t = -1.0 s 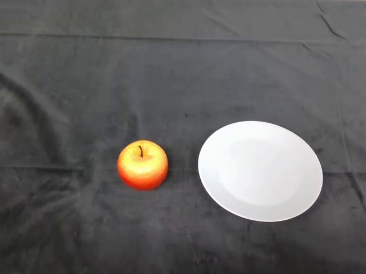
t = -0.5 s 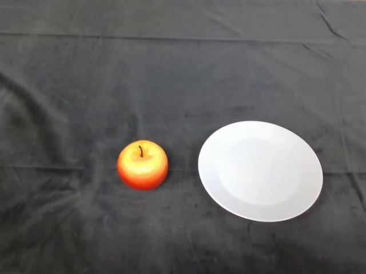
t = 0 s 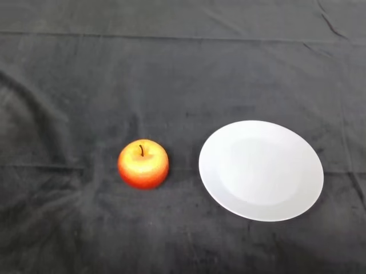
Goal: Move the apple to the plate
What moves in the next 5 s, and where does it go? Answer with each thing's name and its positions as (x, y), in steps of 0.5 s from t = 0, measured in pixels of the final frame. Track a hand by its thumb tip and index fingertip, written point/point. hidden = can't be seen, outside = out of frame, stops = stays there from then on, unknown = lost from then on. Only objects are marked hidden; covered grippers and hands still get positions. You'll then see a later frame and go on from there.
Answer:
red and yellow apple: (142, 165) (142, 165) (142, 165) (142, 165) (142, 165) (153, 176) (155, 156) (196, 136) (232, 164) (240, 175) (240, 175)
black robot hand: outside (38, 130)/(0, 60) (83, 157)/(18, 59) (118, 200)/(100, 88) (139, 217)/(140, 99) (158, 199)/(169, 154) (162, 180)/(170, 137) (202, 166)/(213, 122) (232, 195)/(253, 156) (232, 224)/(277, 131) (210, 223)/(251, 107)

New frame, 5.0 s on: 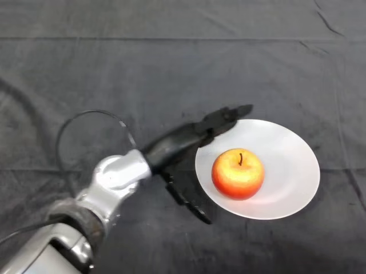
black robot hand: (210, 223)/(251, 107) (166, 214)/(181, 97) (133, 187)/(113, 76) (100, 163)/(54, 63) (59, 143)/(0, 62) (25, 134)/(0, 66) outside outside outside outside outside

